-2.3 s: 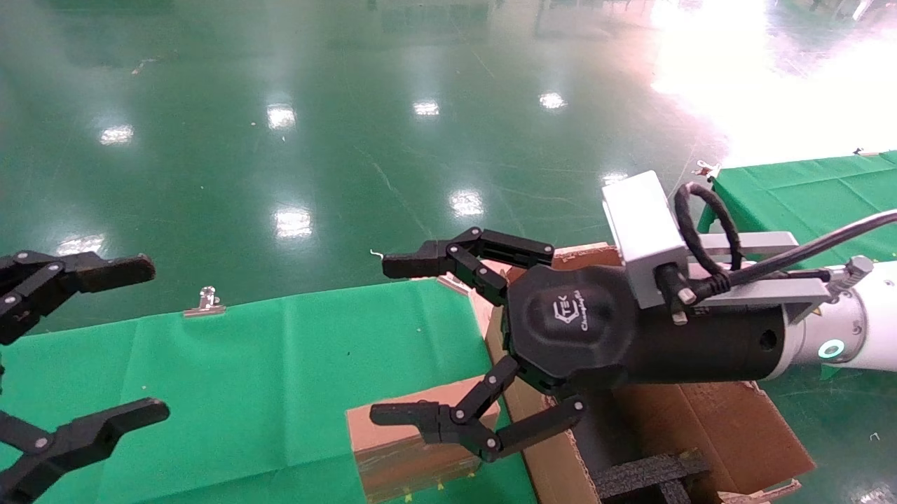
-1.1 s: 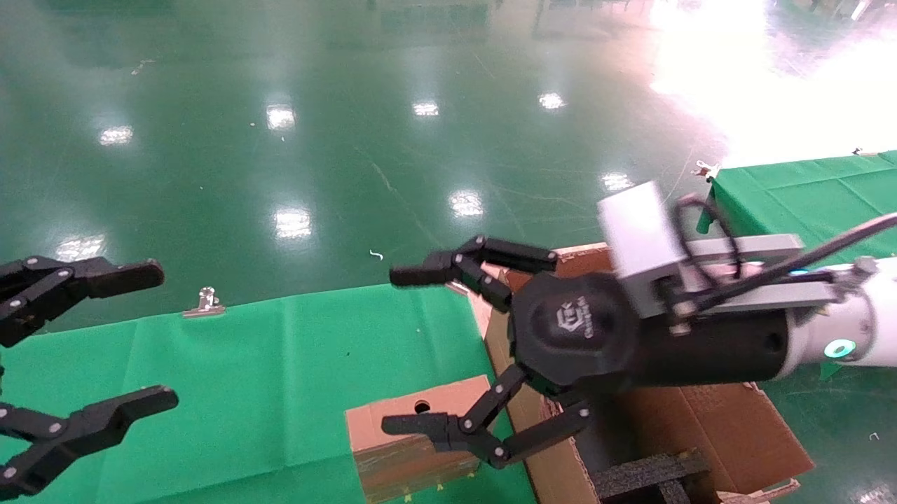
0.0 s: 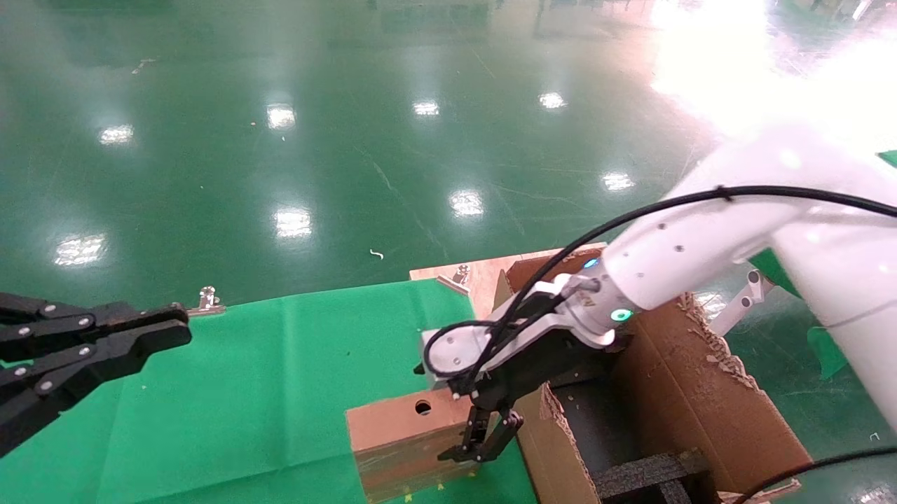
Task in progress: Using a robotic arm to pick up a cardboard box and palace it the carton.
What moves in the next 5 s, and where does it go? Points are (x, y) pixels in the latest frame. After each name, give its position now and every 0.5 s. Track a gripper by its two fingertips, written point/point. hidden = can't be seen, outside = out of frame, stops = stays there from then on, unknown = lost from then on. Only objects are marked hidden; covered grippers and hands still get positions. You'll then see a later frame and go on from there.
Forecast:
small cardboard box: (423, 440) (423, 440) (423, 440) (421, 436) (410, 411) (477, 358) (562, 299) (641, 289) (692, 338) (678, 330) (696, 333)
robot's left gripper: (81, 353)/(78, 332) (81, 345)/(80, 339) (80, 357)/(77, 328) (73, 385)/(63, 308) (55, 415)/(43, 293) (48, 424)/(36, 289) stops
robot's right gripper: (441, 451)/(421, 383) (462, 452)/(435, 390) (464, 450)/(437, 392) (457, 445)/(437, 401) (435, 410)/(427, 387) (439, 267)/(435, 247) (531, 225)/(528, 206) (683, 281)/(682, 262) (711, 324)/(710, 305) (703, 316)/(710, 303) (709, 316)/(720, 308)

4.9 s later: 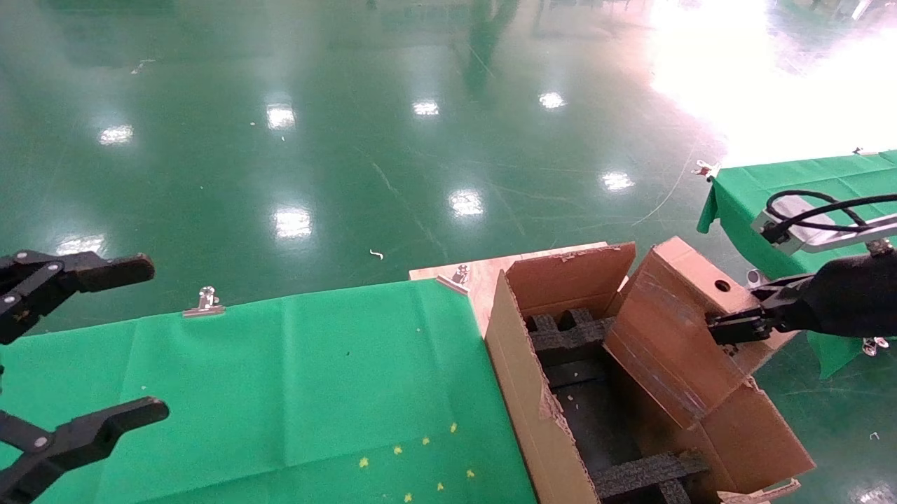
small cardboard box: (697, 332) (696, 339) (695, 346) (694, 353) (695, 362) (694, 357) (686, 356) (674, 360) (668, 374) (663, 389) (659, 399)
robot's right gripper: (709, 316)/(720, 307) (710, 311)/(722, 304) (708, 317)/(721, 313) (702, 336)/(715, 332) (704, 342)/(716, 339) (709, 331)/(721, 328) (699, 328)/(711, 325) (683, 338)/(695, 336) (670, 355)/(681, 352) (663, 380)/(674, 377) (660, 399)/(670, 396)

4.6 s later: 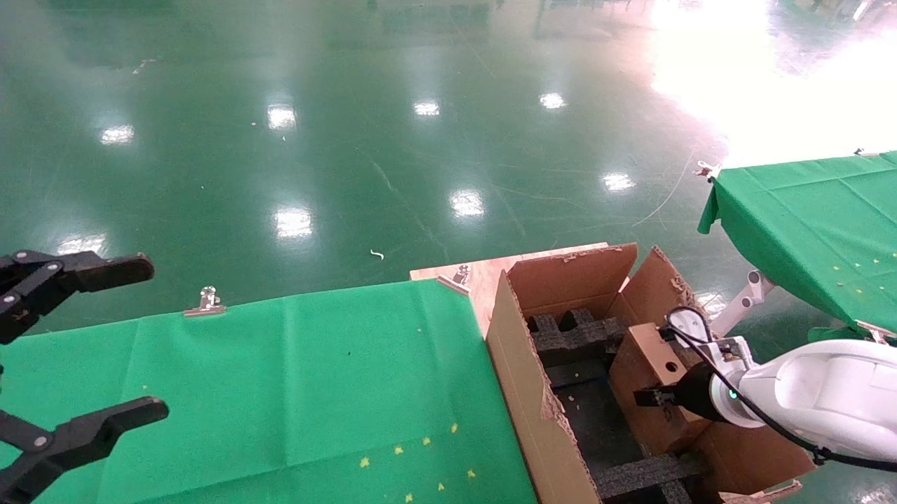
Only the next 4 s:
small cardboard box: (662, 392) (659, 400) (659, 400) (656, 398) (649, 401) (642, 405) stops
robot's right gripper: (663, 385)/(673, 383) (659, 400)/(669, 398) (657, 400)/(670, 396) (652, 391)/(681, 382) (630, 323)/(674, 310) (542, 204)/(589, 188) (522, 202)/(568, 186) (484, 261)/(526, 239) (427, 320)/(461, 283)

